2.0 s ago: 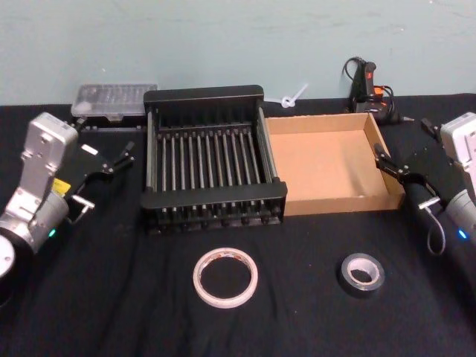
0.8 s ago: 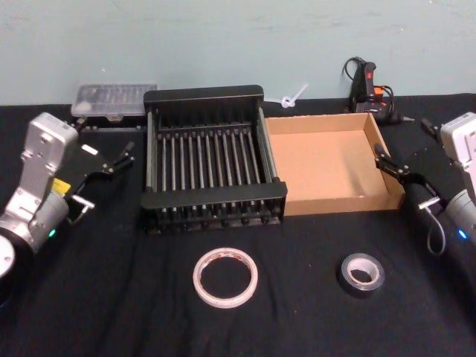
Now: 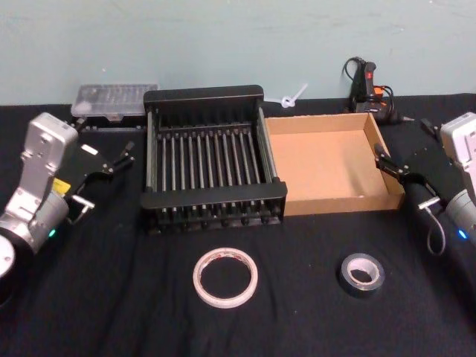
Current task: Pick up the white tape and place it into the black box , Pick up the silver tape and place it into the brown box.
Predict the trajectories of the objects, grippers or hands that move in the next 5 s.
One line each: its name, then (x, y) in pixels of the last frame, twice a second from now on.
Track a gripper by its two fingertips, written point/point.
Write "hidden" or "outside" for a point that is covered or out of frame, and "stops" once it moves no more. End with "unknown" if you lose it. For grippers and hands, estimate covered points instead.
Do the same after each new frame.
robot's right gripper: (378, 144)/(421, 122) (378, 144)/(421, 122) (372, 149)/(415, 127) (358, 173)/(400, 152) (354, 211)/(393, 189) (360, 243)/(397, 219) (359, 259)/(394, 234) (357, 264)/(392, 239) (357, 264)/(392, 240) (362, 259)/(385, 244) (372, 254)/(379, 250)

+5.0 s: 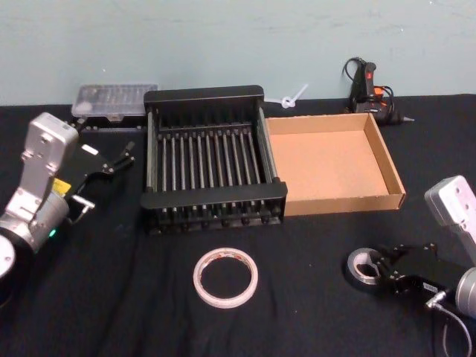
silver tape roll: (367, 270) (365, 267) (364, 235) (358, 186) (349, 152) (331, 135) (321, 146) (318, 158) stops
robot's right gripper: (372, 254)/(379, 250) (373, 251)/(378, 247) (372, 218)/(378, 214) (369, 169)/(375, 165) (360, 137)/(365, 134) (343, 122)/(349, 120) (333, 133)/(339, 131) (331, 133)/(341, 129) (322, 136)/(348, 125) (318, 138)/(353, 123) (319, 138)/(354, 124)

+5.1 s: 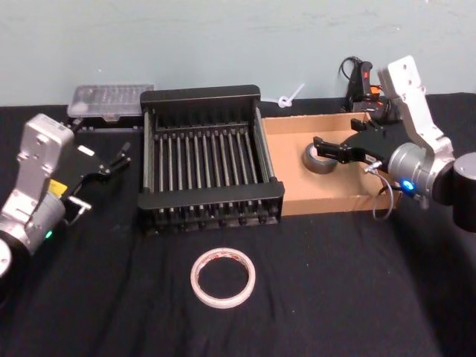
robot's right gripper: (320, 140)/(355, 125) (325, 159)/(359, 141) (320, 203)/(351, 178) (283, 244)/(307, 212) (252, 262)/(273, 226) (234, 264)/(253, 227) (225, 264)/(243, 228) (223, 270)/(241, 234) (224, 271)/(242, 234) (225, 270)/(243, 234) (227, 264)/(240, 238)

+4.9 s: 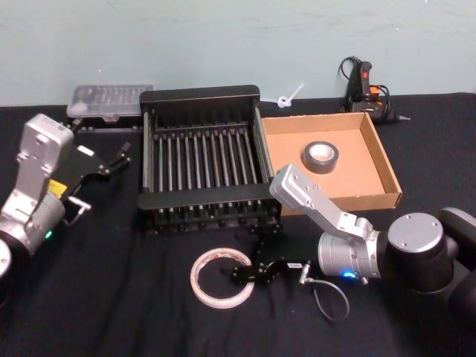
white tape roll: (222, 278) (222, 278) (230, 278) (234, 262) (237, 223) (234, 167) (229, 150) (223, 142) (218, 138) (219, 151) (220, 164)
robot's right gripper: (226, 266)/(241, 237) (231, 257)/(237, 245) (236, 252)/(238, 248) (239, 236)/(241, 232) (246, 195)/(249, 191) (247, 139)/(251, 136) (240, 109)/(244, 106) (234, 110)/(238, 108) (233, 120)/(236, 117) (228, 120)/(239, 114) (219, 125)/(246, 109)

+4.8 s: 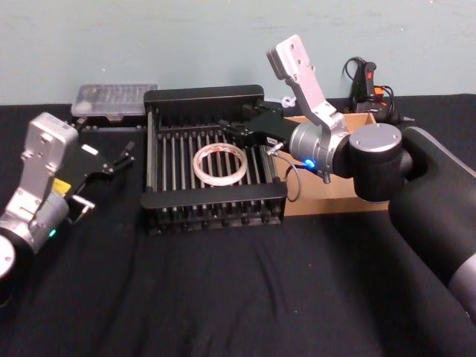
robot's right gripper: (222, 123)/(243, 111) (216, 127)/(249, 107) (224, 130)/(256, 109) (261, 124)/(295, 103) (317, 103)/(357, 88) (335, 111)/(376, 95) (333, 119)/(374, 101) stops

